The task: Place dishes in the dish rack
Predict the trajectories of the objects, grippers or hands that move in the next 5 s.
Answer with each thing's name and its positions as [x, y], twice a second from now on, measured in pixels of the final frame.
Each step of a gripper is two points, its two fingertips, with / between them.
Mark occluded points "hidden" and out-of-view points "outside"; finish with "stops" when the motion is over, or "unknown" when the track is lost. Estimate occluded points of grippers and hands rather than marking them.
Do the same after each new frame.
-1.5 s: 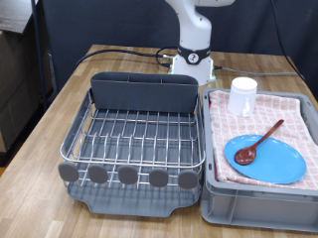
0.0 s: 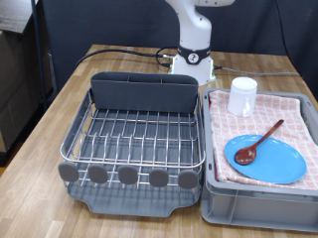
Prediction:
gripper: outside outside/[290, 4] [260, 26]/[302, 31] [254, 58]/[293, 65] [253, 66]/[292, 73] [255, 90]/[292, 99] [255, 106]/[291, 116] [256, 119]/[290, 130] [256, 127]/[289, 139] [255, 132]/[288, 143] [263, 138]/[279, 144]

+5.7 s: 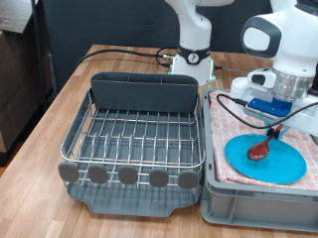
brown wooden spoon: [265, 142] [271, 119] [267, 98] [238, 83] [220, 73] [206, 63] [192, 55] [184, 52] [185, 55] stops
gripper: [271, 135]/[274, 136] [274, 114]/[277, 116] [273, 90]/[276, 91] [248, 83]/[250, 85] [228, 72]/[230, 73] [215, 66]/[216, 68] [196, 57]/[196, 58] [191, 54]/[191, 56] [191, 56]/[191, 58] stops

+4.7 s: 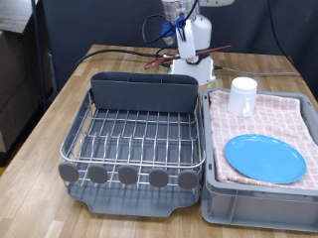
brown wooden spoon: [184, 56] [185, 56] [176, 60] [175, 68] [173, 76] [172, 82] stops
gripper: [190, 57]/[190, 59] [188, 56]/[189, 58] [180, 61]/[180, 62] [171, 66]/[171, 68] [167, 68]/[167, 74] [165, 67]/[164, 82] [171, 66]/[169, 82] [181, 54]/[179, 69] [186, 44]/[185, 58] [195, 50]/[204, 63] [217, 55]/[237, 68]

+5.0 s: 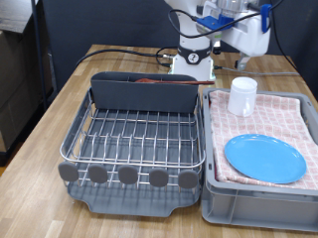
gripper: [217, 55]/[237, 68] [224, 58]/[249, 71] [232, 62]/[260, 75] [242, 78]/[274, 87] [239, 102]/[271, 110] [239, 105]/[270, 113] [237, 108]/[269, 114] [235, 110]/[267, 115] stops

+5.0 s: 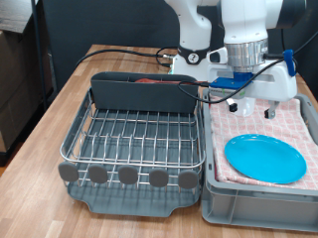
gripper: [236, 111]/[267, 117] [235, 115]/[266, 119] [235, 123]/[266, 127] [236, 130]/[267, 135] [237, 135]/[267, 140] [240, 138]/[271, 143] [240, 138]/[271, 144] [240, 132]/[269, 140] [240, 133]/[270, 139] [245, 135]/[267, 138] [256, 139]/[259, 139]

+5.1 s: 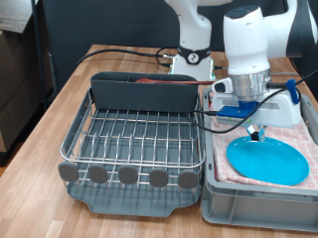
blue plate: [268, 161] [268, 161] [268, 161] [268, 161] [268, 161] [268, 161] [268, 161] [274, 162] [281, 163] [282, 163] [281, 161]
gripper: [257, 139]/[259, 139] [259, 137]/[259, 137] [250, 132]/[265, 136] [241, 130]/[269, 138] [240, 131]/[269, 138] [237, 135]/[266, 141] [239, 137]/[268, 143] [244, 140]/[261, 143] [251, 142]/[253, 143] [249, 143]/[251, 143] [249, 136]/[250, 136]

